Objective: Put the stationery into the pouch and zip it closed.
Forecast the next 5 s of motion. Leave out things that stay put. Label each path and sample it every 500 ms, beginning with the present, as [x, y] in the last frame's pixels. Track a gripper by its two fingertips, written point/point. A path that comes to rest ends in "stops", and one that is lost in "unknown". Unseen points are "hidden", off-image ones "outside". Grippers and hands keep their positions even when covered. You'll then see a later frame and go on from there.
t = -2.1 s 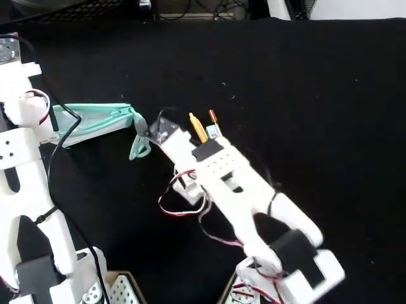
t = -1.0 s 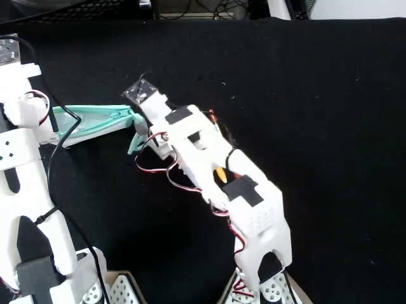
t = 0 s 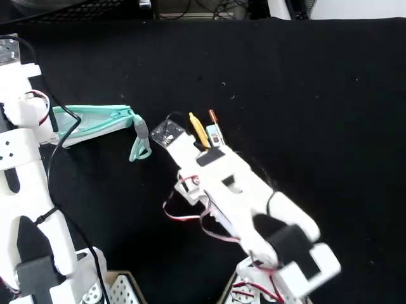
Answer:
pale pink pen: [209, 205] [207, 201] [180, 163] [154, 124] [122, 98] [106, 96] [106, 107] [108, 120] [110, 127] hidden hidden
right gripper: [194, 186]/[206, 177] [190, 181]/[199, 174] [163, 145]/[173, 135] [135, 109]/[147, 97] [104, 85]/[117, 72] [85, 81]/[97, 70] [94, 105]/[103, 93] [102, 131]/[113, 117] [110, 143]/[124, 125] [118, 135]/[136, 108] [126, 126]/[149, 91]

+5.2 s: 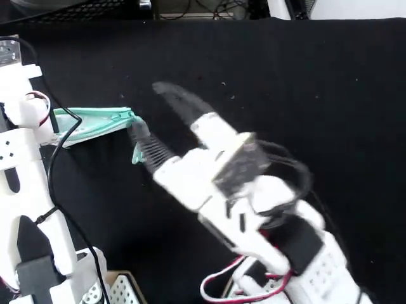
mesh pouch with teal zipper: [89, 125] [108, 126] [118, 130] [116, 133] [116, 135] stops
yellow pen: hidden [208, 148] [208, 148] [208, 148] [207, 148] [207, 149] [216, 167] [227, 193] [233, 219] [233, 219] [227, 189]
left gripper: [46, 133]/[49, 130] [64, 131]/[68, 129] [74, 134]/[79, 132] [72, 138]/[77, 136] [71, 141]/[76, 139] [71, 144]/[75, 142] stops
right gripper: [129, 123]/[154, 85] [203, 124]/[224, 112] [211, 140]/[230, 132] [207, 140]/[223, 132] [204, 138]/[216, 132] [200, 136]/[209, 131] [206, 150]/[214, 145] [214, 173]/[222, 168] [217, 201]/[226, 194] [217, 201]/[226, 194] [212, 175]/[222, 167]

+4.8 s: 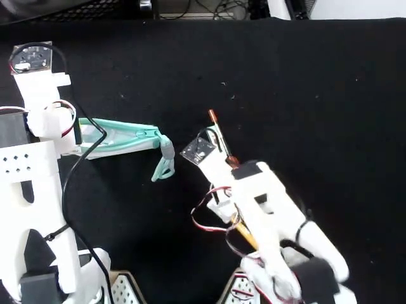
yellow pen: [233, 219] [219, 144] [182, 141] [145, 138] [115, 137] [113, 142] [112, 146] stops
right gripper: [216, 199]/[224, 193] [205, 139]/[219, 127] [165, 138]/[178, 125] [125, 137]/[137, 123] [105, 135]/[119, 119] [167, 124]/[188, 111] [226, 132]/[249, 123] [220, 148]/[240, 139] [215, 146]/[232, 137] [212, 153]/[227, 144] [208, 160]/[222, 151]

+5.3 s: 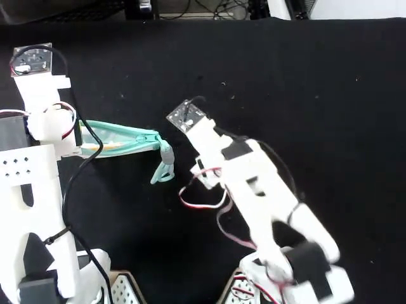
blue and white eraser: hidden hidden hidden hidden [196, 177] [207, 189] hidden hidden hidden [182, 137] [105, 137]
right gripper: [206, 165]/[219, 156] [203, 166]/[216, 157] [199, 167]/[213, 158] [196, 168]/[209, 159] [199, 187]/[211, 179] [204, 194]/[217, 184] [199, 188]/[214, 177] [198, 185]/[212, 175] [192, 175]/[204, 165] [159, 129]/[173, 115] [84, 141]/[96, 120]

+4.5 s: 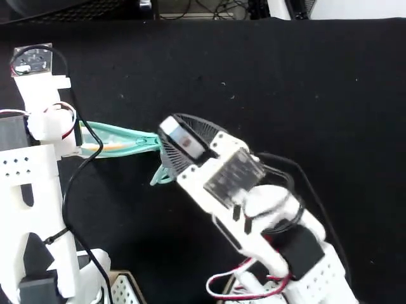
blue and white eraser: [182, 137] [105, 137] [111, 140] [118, 142] [124, 145] stops
right gripper: [159, 129]/[173, 115] [84, 141]/[96, 120] [90, 142]/[103, 119] [97, 144]/[111, 118] [103, 145]/[119, 117] [214, 102]/[240, 85] [223, 143]/[245, 133] [209, 151]/[226, 140] [213, 151]/[226, 142] [216, 151]/[227, 144] [216, 149]/[225, 144]

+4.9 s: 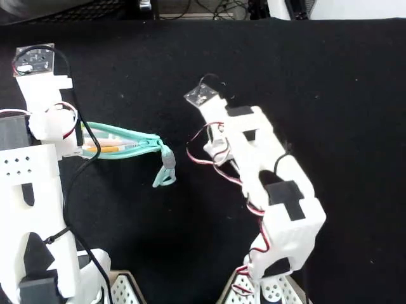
red and black marker: hidden hidden [207, 144] [178, 144] [131, 145] [112, 148] [112, 152] [110, 148] [110, 148] [111, 147] [114, 144]
right gripper: [219, 151]/[227, 146] [207, 143]/[217, 135] [195, 134]/[207, 124] [163, 137]/[175, 124] [118, 147]/[129, 130] [101, 158]/[110, 140] [108, 163]/[119, 142] [140, 147]/[159, 112] [136, 140]/[157, 110] [112, 151]/[134, 115] [139, 131]/[162, 101]

